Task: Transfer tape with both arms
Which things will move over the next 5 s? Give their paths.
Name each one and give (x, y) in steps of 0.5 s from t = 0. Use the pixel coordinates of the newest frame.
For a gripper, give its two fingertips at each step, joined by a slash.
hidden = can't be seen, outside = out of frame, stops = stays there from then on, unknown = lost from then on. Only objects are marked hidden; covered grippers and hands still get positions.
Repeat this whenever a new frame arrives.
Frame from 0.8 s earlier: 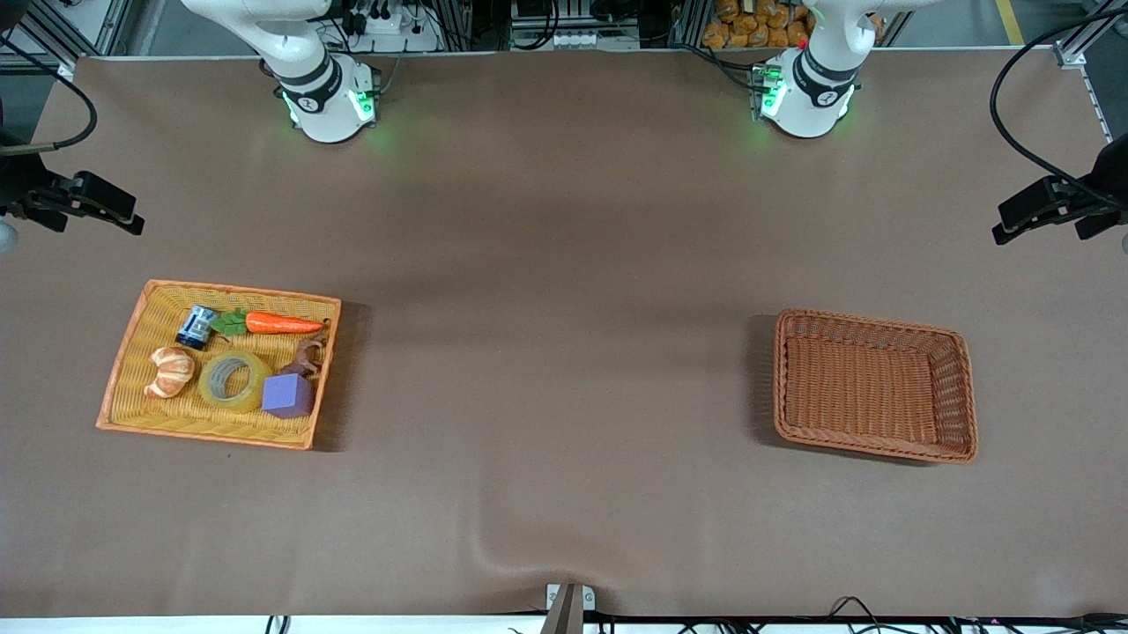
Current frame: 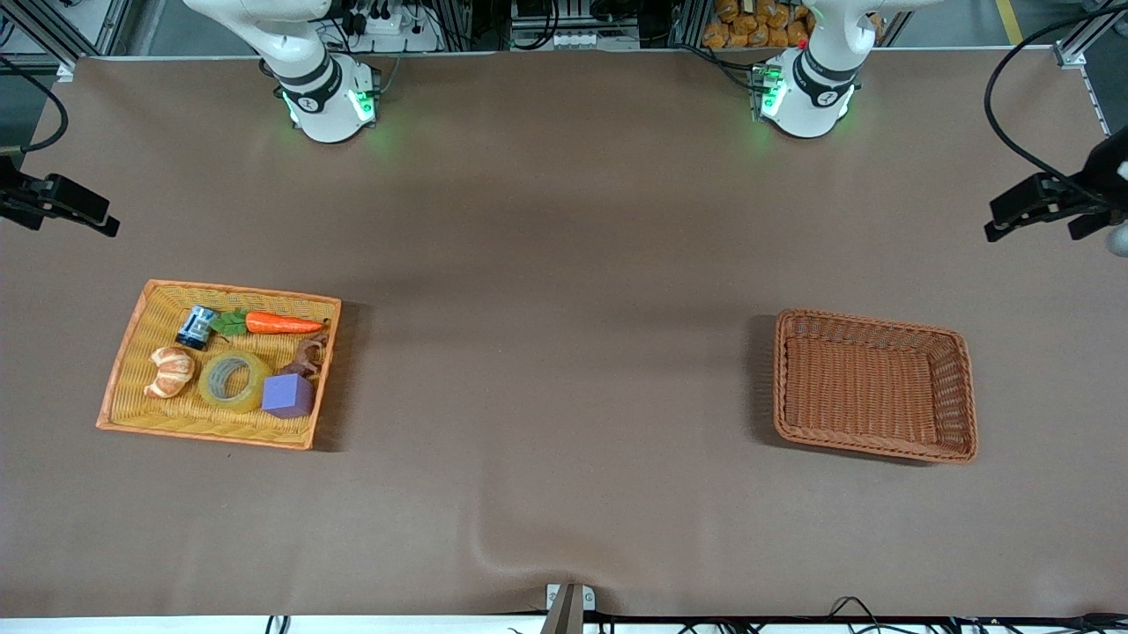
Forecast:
yellow tape roll: (234, 380) (234, 380) (234, 380) (234, 380) (234, 380) (210, 384) (233, 375) (387, 344) (516, 340) (569, 345) (569, 345)
robot's left gripper: (993, 235)/(1069, 232) (967, 231)/(1044, 232) (963, 245)/(1037, 245) (961, 254)/(1036, 255) (960, 258)/(1034, 258) (960, 259)/(1034, 259) (959, 262)/(1033, 262) (947, 277)/(1019, 278) (903, 293)/(973, 297) (817, 297)/(883, 292) (673, 332)/(728, 315)
robot's right gripper: (43, 223)/(113, 229) (94, 279)/(158, 285) (139, 367)/(194, 366) (181, 380)/(228, 377) (196, 383)/(230, 379) (195, 387)/(206, 385) (161, 374)/(173, 371) (362, 339)/(374, 340) (511, 318)/(522, 322) (482, 331)/(518, 348) (312, 339)/(367, 345)

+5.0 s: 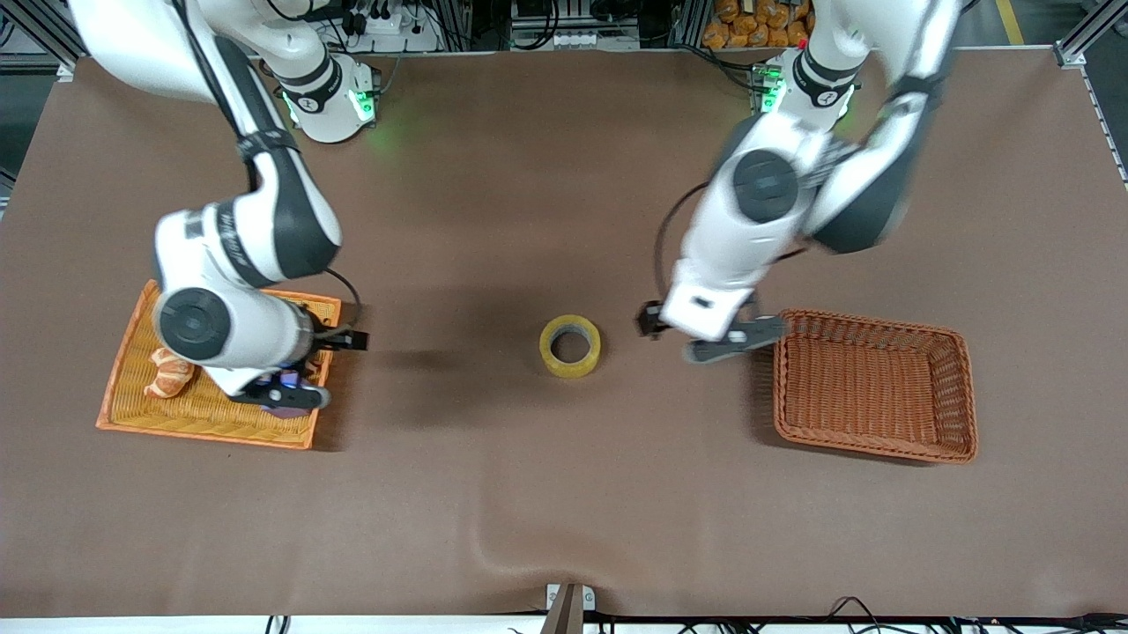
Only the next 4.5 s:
yellow tape roll: (569, 345) (569, 345) (569, 345) (677, 356) (786, 366) (892, 377) (889, 381) stops
robot's left gripper: (657, 333)/(711, 316) (566, 338)/(611, 325) (576, 340)/(607, 331) (612, 355)/(622, 352) (816, 375)/(829, 370) (909, 376)/(921, 373) (910, 395)/(947, 386) (994, 352)/(1067, 341) (986, 274)/(1061, 264) (966, 243)/(1042, 236)
robot's right gripper: (304, 337)/(359, 342) (166, 307)/(228, 304) (82, 238)/(151, 237) (63, 228)/(128, 233) (51, 221)/(119, 227) (44, 221)/(115, 228) (51, 221)/(123, 220) (52, 215)/(123, 214) (47, 213)/(118, 213) (29, 210)/(100, 211)

